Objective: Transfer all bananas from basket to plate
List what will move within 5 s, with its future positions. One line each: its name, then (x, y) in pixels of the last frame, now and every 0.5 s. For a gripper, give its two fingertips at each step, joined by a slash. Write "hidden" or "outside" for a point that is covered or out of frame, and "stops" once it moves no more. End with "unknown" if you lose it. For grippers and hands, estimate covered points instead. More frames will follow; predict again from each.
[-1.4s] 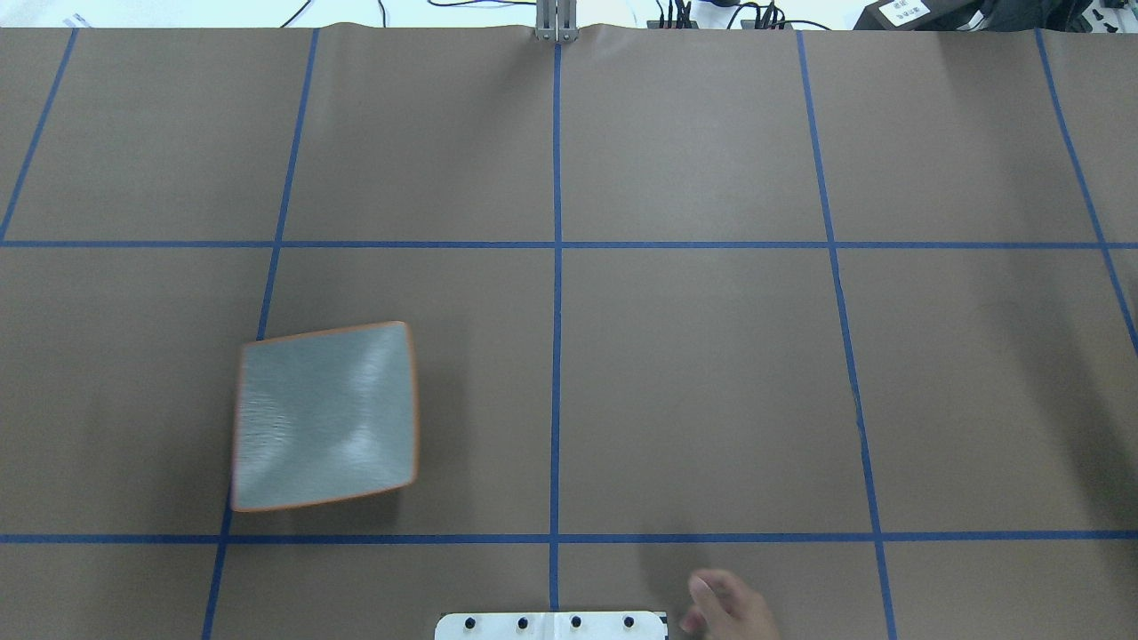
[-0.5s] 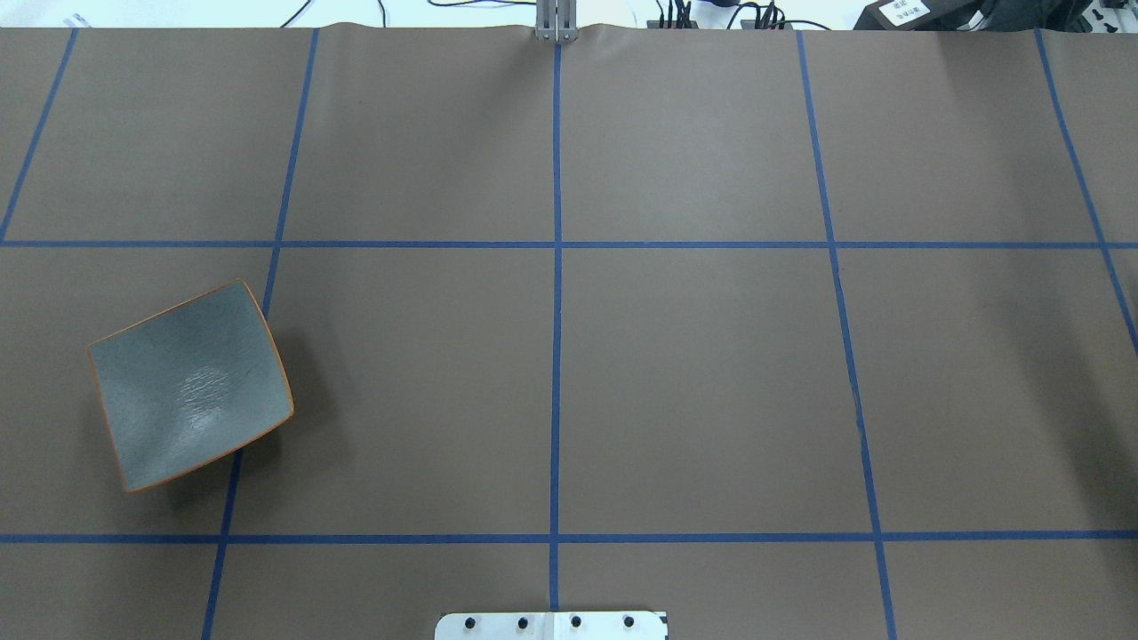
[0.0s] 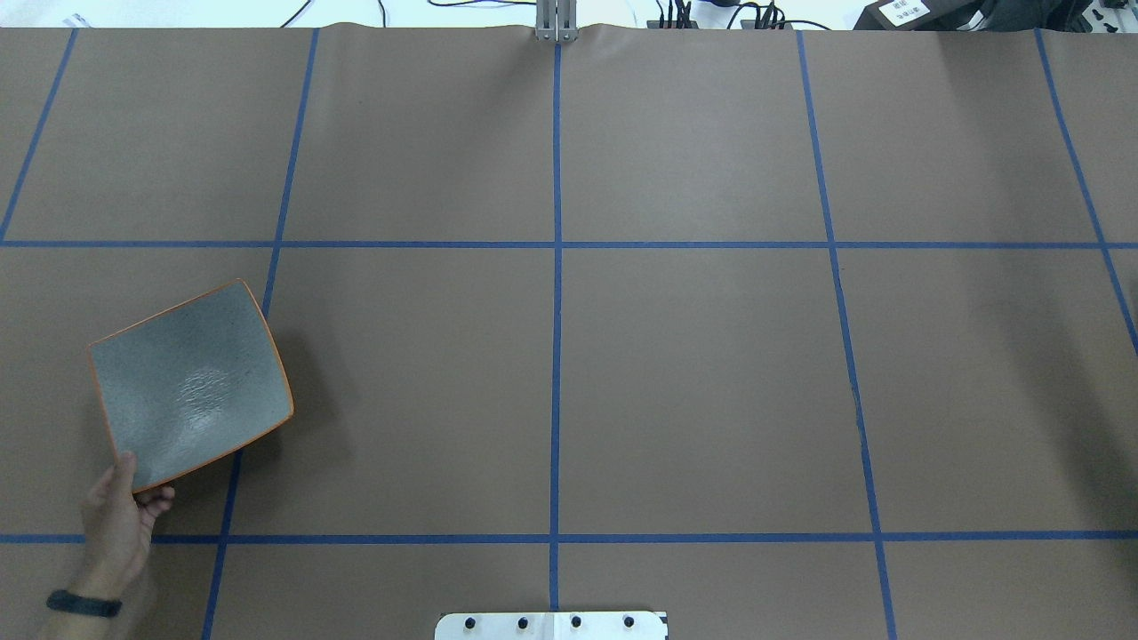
square gray plate with orange rim: (192, 386) (165, 386) (138, 386) (111, 386) stops
yellow banana: hidden hidden hidden hidden hidden hidden hidden hidden hidden (1136, 316) (1119, 373)

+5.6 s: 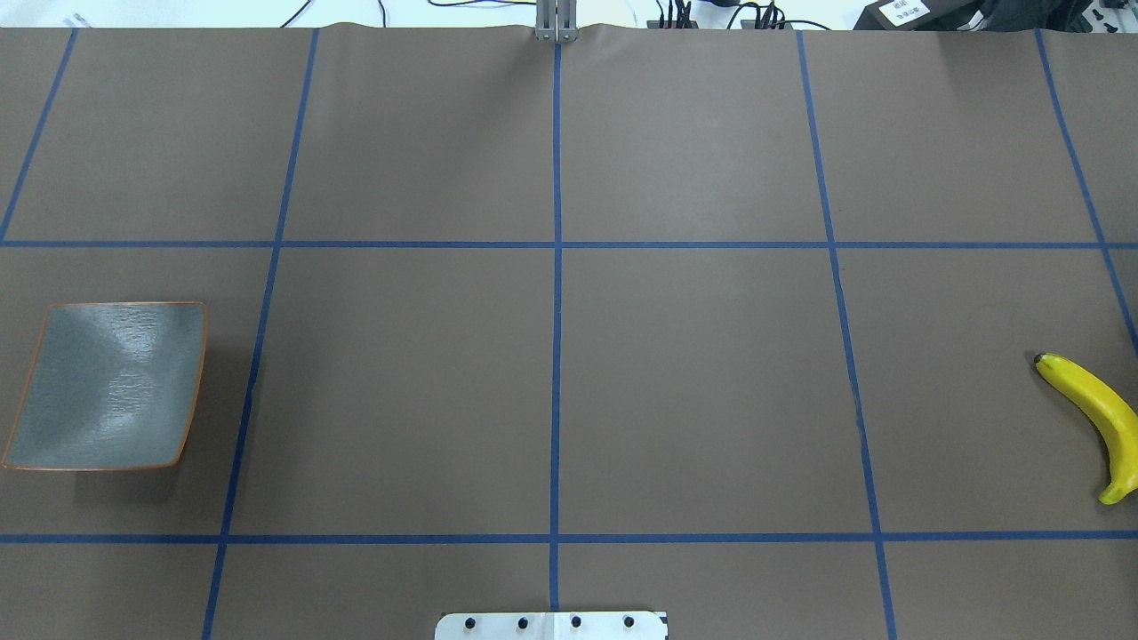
yellow banana: (1102, 414) (1102, 414) (1102, 414) (1102, 414) (1102, 414) (1102, 414) (1103, 414) (1092, 403) (1020, 368) (849, 311) (652, 280)
robot's left gripper: outside outside outside outside outside outside outside outside outside (37, 180)/(99, 171) (214, 177)/(277, 160)
robot's right gripper: outside outside outside (1136, 391)/outside (1126, 429)/outside (1106, 433)/outside (1111, 443)/outside (1116, 445)/outside (1057, 405)/(1081, 403) (879, 343)/(902, 347) (669, 311)/(696, 319)

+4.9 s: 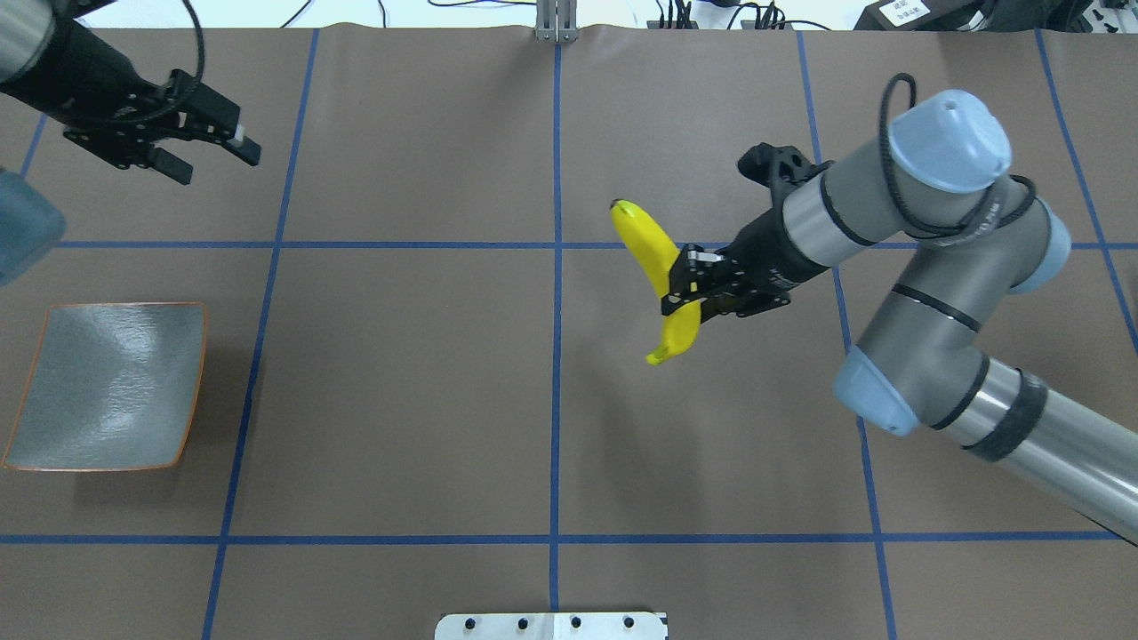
yellow banana: (663, 279) (566, 280) (510, 254) (506, 249) (502, 243) (496, 239) (461, 258) (413, 277) (276, 299) (126, 313) (73, 340)
robot's left gripper: (195, 177)/(257, 160) (333, 184)/(394, 162) (426, 198)/(483, 166) (460, 202)/(513, 165) (471, 201)/(518, 166) (496, 185)/(517, 169) (497, 185)/(518, 167) (405, 227)/(424, 212) (220, 251)/(240, 241) (101, 264)/(124, 256) (69, 295)/(94, 287)
robot's right gripper: (689, 310)/(716, 318) (559, 320)/(590, 332) (505, 292)/(537, 311) (481, 267)/(510, 291) (478, 263)/(507, 289) (484, 266)/(512, 291) (484, 241)/(539, 293) (584, 211)/(634, 268) (711, 192)/(755, 239) (749, 195)/(792, 239) (751, 195)/(794, 239)

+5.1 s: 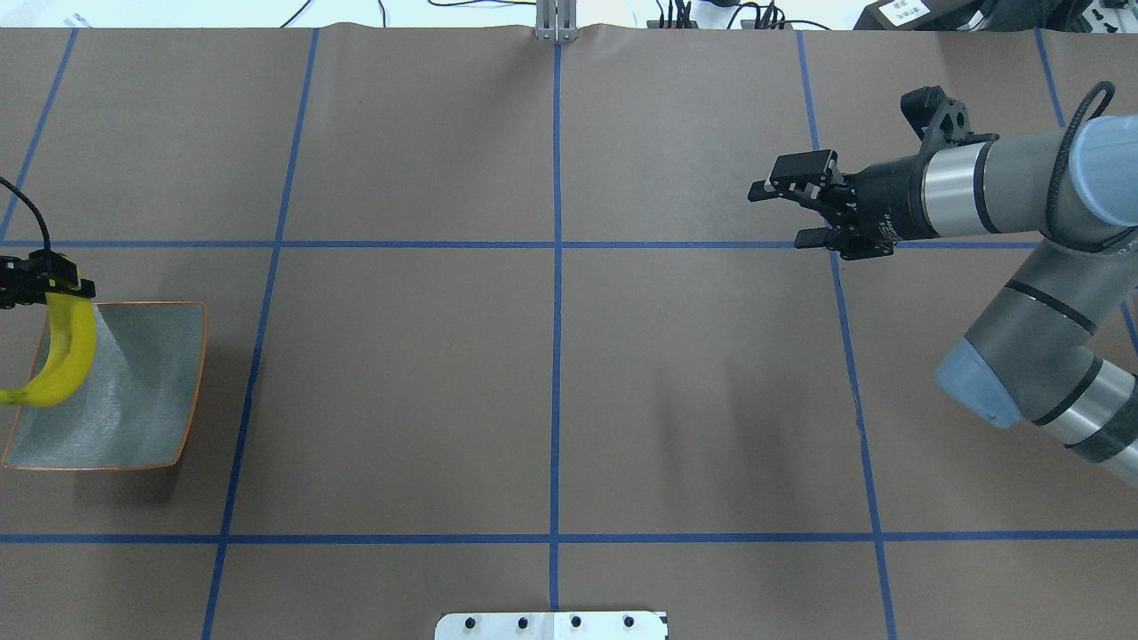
yellow banana: (64, 345) (63, 355) (71, 370) (116, 377) stops
robot's left gripper: (67, 297)/(91, 290) (64, 304)/(89, 297) (71, 323)/(96, 316) (59, 330)/(106, 318) (65, 330)/(120, 316) (66, 321)/(117, 306) (72, 314)/(123, 298) stops
robot's right gripper: (751, 196)/(793, 239) (740, 203)/(782, 245) (738, 204)/(781, 246) (737, 203)/(779, 245) (772, 211)/(814, 252) (931, 231)/(979, 259) (1084, 269)/outside outside outside outside outside

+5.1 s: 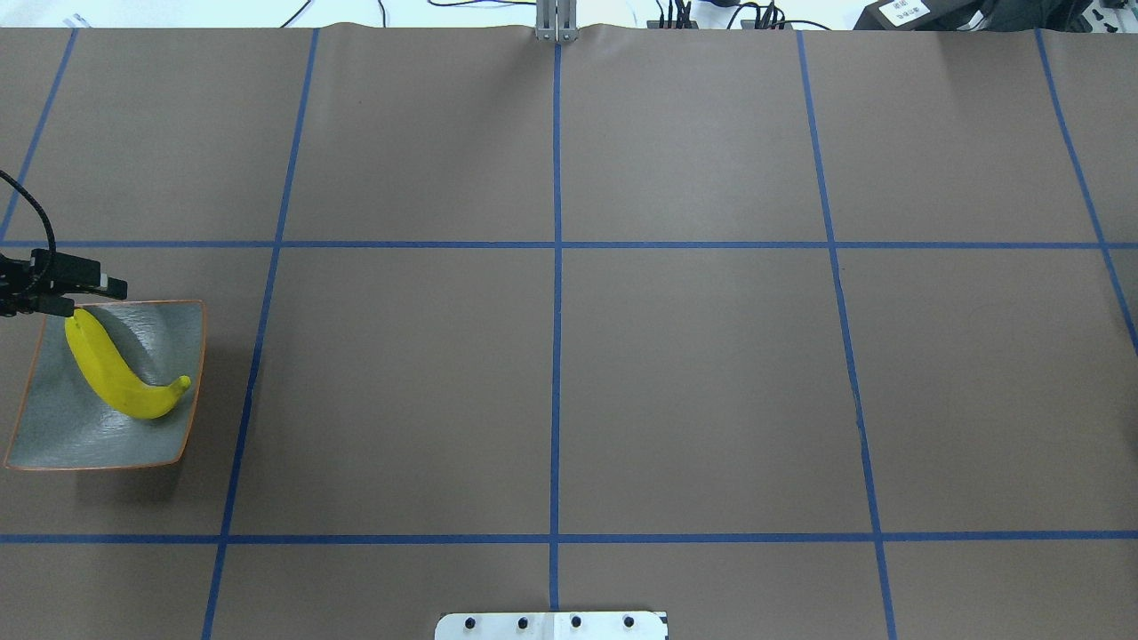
yellow banana: hidden hidden hidden hidden hidden hidden hidden hidden (1120, 249) (821, 261) (662, 291)
robot's left gripper: (72, 308)/(122, 293) (66, 307)/(116, 291) (65, 306)/(114, 291) (62, 306)/(112, 291) (62, 306)/(112, 290) (62, 305)/(112, 289) (64, 304)/(113, 288) (74, 297)/(123, 278) (156, 235)/(201, 204) (258, 177)/(303, 139) (357, 184)/(406, 146)
robot's right gripper: outside outside outside outside outside outside outside outside (1107, 245)/(1126, 243) (846, 234)/(865, 238) (639, 271)/(663, 275)

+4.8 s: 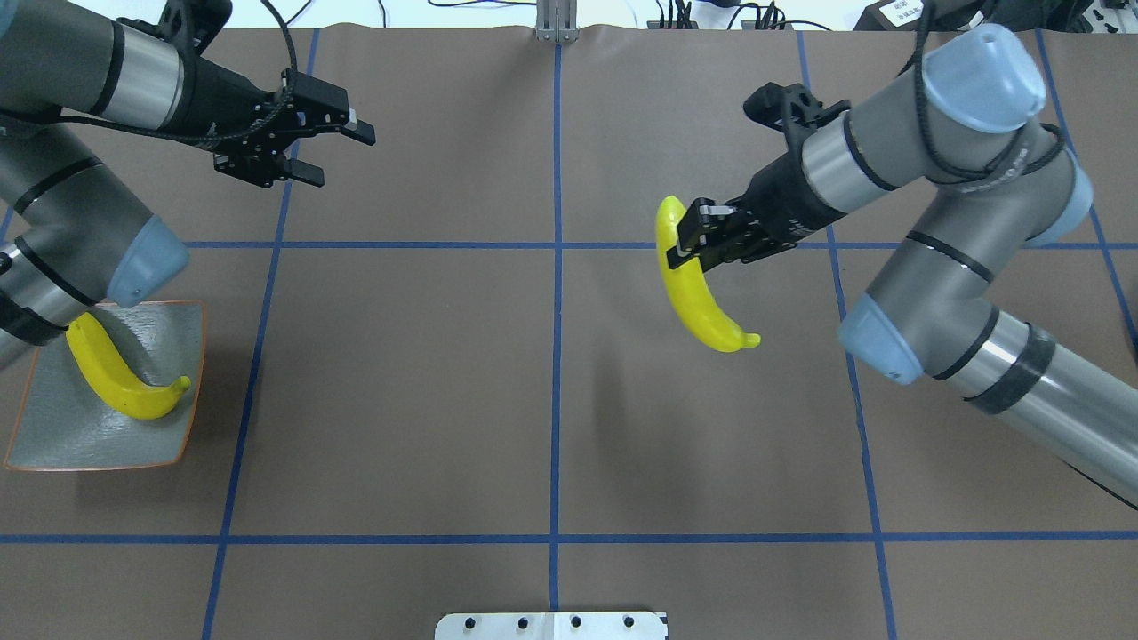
yellow banana: (693, 286) (611, 298) (572, 300) (542, 299) (530, 299) (530, 300) (530, 300) (467, 311) (312, 317) (177, 344) (113, 374)
robot's left gripper: (323, 177)/(371, 140) (404, 205)/(455, 165) (456, 238)/(509, 201) (482, 249)/(535, 214) (498, 246)/(538, 219) (512, 241)/(535, 226) (512, 242)/(535, 226) (445, 255)/(465, 240) (273, 264)/(289, 249) (152, 293)/(168, 276) (106, 330)/(123, 312)
robot's right gripper: (696, 257)/(719, 262) (586, 282)/(612, 284) (533, 276)/(560, 278) (511, 271)/(539, 274) (500, 269)/(528, 272) (498, 268)/(526, 271) (490, 264)/(548, 269) (555, 260)/(614, 267) (640, 218)/(695, 236) (664, 211)/(718, 230) (674, 214)/(728, 234)

